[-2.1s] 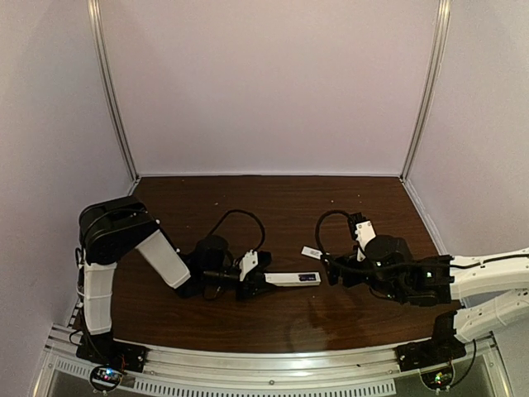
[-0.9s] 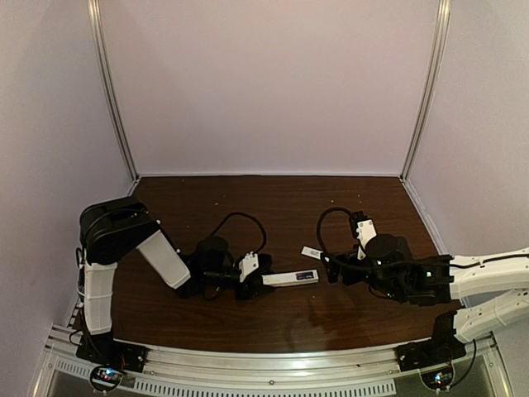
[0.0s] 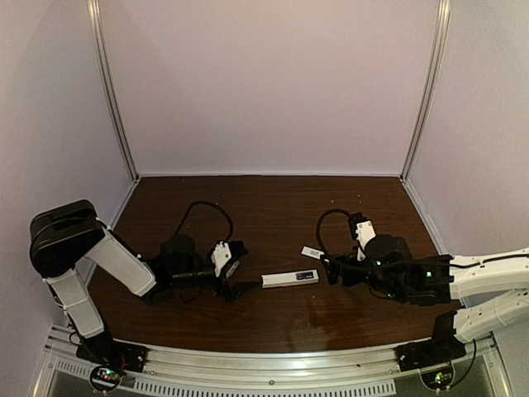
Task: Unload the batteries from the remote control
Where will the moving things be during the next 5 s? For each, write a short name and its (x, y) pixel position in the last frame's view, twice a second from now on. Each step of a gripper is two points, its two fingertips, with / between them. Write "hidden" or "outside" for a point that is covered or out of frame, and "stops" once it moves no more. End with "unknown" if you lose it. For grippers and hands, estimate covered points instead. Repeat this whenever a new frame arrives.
clear-handled screwdriver: (227, 277) (227, 277) (227, 277) (227, 277) (227, 277) (227, 277) (240, 276) (254, 274) (275, 274) (290, 285) (283, 294)
left gripper: (260, 283)/(248, 251) (249, 271)/(238, 262) (241, 272)/(230, 269) (236, 279)/(226, 274) (233, 279)/(224, 275) (229, 279)/(225, 275) (241, 278)/(237, 274) (254, 277)/(252, 273) (273, 279)/(272, 274) (278, 291)/(277, 286) (279, 297)/(278, 292)
right gripper: (322, 261)/(322, 255) (318, 268)/(319, 262) (311, 280)/(313, 274) (304, 287)/(307, 281) (304, 288)/(307, 282) (304, 289)/(307, 283) (297, 286)/(305, 279) (289, 282)/(303, 274) (291, 296)/(303, 267) (289, 307)/(296, 271) (281, 302)/(283, 281)

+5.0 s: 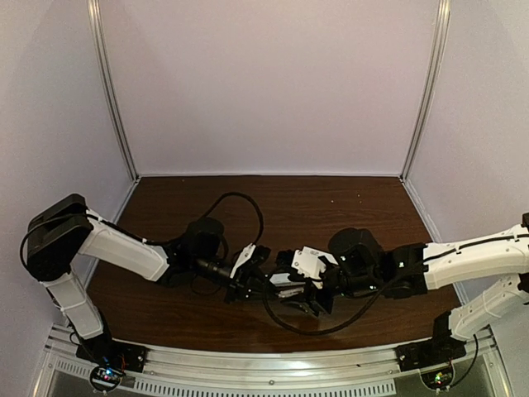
clear-handled screwdriver: (283, 294) (280, 295) (280, 295) (279, 295) (276, 289) (271, 279) (268, 281) (269, 285) (272, 282) (275, 280) (275, 278)
left gripper: (279, 298)/(278, 292) (279, 297)/(279, 292) (277, 300)/(279, 290) (273, 305)/(280, 286) (261, 309)/(270, 278) (255, 303)/(262, 279) (258, 294)/(261, 279) (262, 288)/(263, 282) (262, 284)/(263, 279) stops
right gripper: (280, 302)/(282, 282) (281, 298)/(282, 291) (280, 298)/(282, 291) (280, 298)/(281, 292) (285, 292)/(286, 287) (285, 284)/(286, 279) (281, 286)/(282, 281) (280, 289)/(281, 284) (276, 293)/(284, 276) (272, 288)/(278, 276) (272, 284)/(275, 277)

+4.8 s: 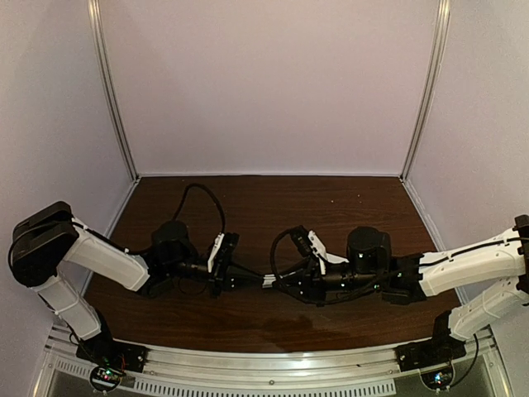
clear-handled screwdriver: (275, 279) (275, 278) (276, 278) (277, 279) (277, 279) (286, 276) (301, 269) (316, 262) (328, 252) (329, 248) (329, 246)
left gripper: (264, 281)/(264, 276) (264, 280)/(264, 276) (264, 280)/(264, 276) (264, 281)/(265, 276) (264, 283)/(266, 275) (264, 283)/(263, 267) (264, 283)/(257, 253) (263, 291)/(257, 257) (266, 297)/(263, 263) (274, 292)/(271, 263) (281, 289)/(278, 264)
right gripper: (272, 285)/(275, 277) (272, 282)/(274, 277) (271, 282)/(273, 277) (271, 281)/(272, 276) (271, 281)/(272, 276) (279, 278)/(281, 273) (294, 271)/(296, 266) (310, 264)/(311, 259) (322, 254)/(323, 249) (323, 250)/(325, 245) (323, 249)/(324, 244)

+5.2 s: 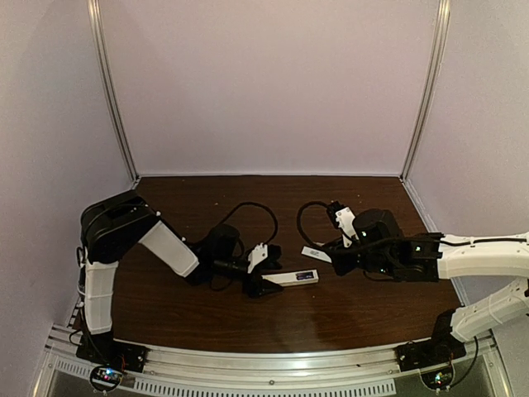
white remote control: (290, 279) (289, 279) (286, 279) (279, 275) (271, 269) (266, 262) (266, 261) (267, 261) (267, 264) (268, 267) (268, 270)
clear-handled screwdriver: (329, 246) (329, 246) (330, 246) (330, 247) (329, 249) (328, 252) (322, 255) (316, 258) (313, 257) (310, 255) (309, 254)
small purple battery: (304, 274) (303, 274) (300, 276) (293, 272) (284, 264) (277, 257) (278, 256) (278, 256) (279, 259) (279, 264) (280, 267)
left gripper: (283, 289)/(282, 266) (287, 288)/(285, 270) (285, 287)/(282, 272) (278, 282)/(275, 268) (270, 276)/(267, 262) (263, 270)/(259, 257) (264, 270)/(259, 256) (264, 270)/(260, 256) (265, 272)/(261, 259) (265, 275)/(262, 262) (266, 278)/(263, 264)
right gripper: (322, 249)/(324, 244) (322, 249)/(324, 244) (323, 249)/(325, 244) (323, 250)/(324, 245) (322, 252)/(323, 247) (321, 255)/(322, 250) (315, 259)/(315, 254) (308, 262)/(309, 257) (305, 261)/(305, 256) (302, 259)/(303, 254) (300, 257)/(301, 252)

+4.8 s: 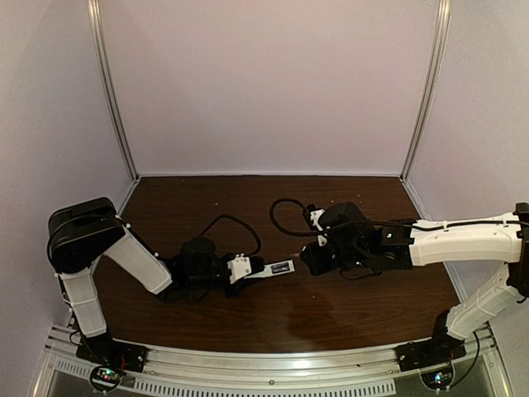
clear-handled screwdriver: (308, 254) (309, 254) (309, 254) (310, 255) (310, 256) (312, 266) (310, 268) stops
left gripper: (265, 277)/(263, 264) (267, 279)/(264, 265) (269, 278)/(266, 265) (269, 279)/(268, 266) (269, 281)/(269, 268) stops
right gripper: (300, 257)/(301, 252) (300, 257)/(301, 252) (300, 257)/(301, 252) (300, 258)/(301, 253) (301, 260)/(302, 255) (304, 269)/(305, 264) (302, 271)/(302, 266) stops

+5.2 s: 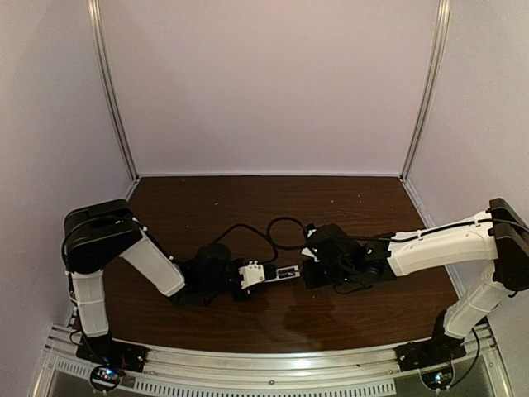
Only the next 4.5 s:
small purple battery: (286, 271) (286, 271) (286, 271) (286, 270) (285, 270) (285, 269) (284, 269) (284, 268) (321, 299) (373, 325)

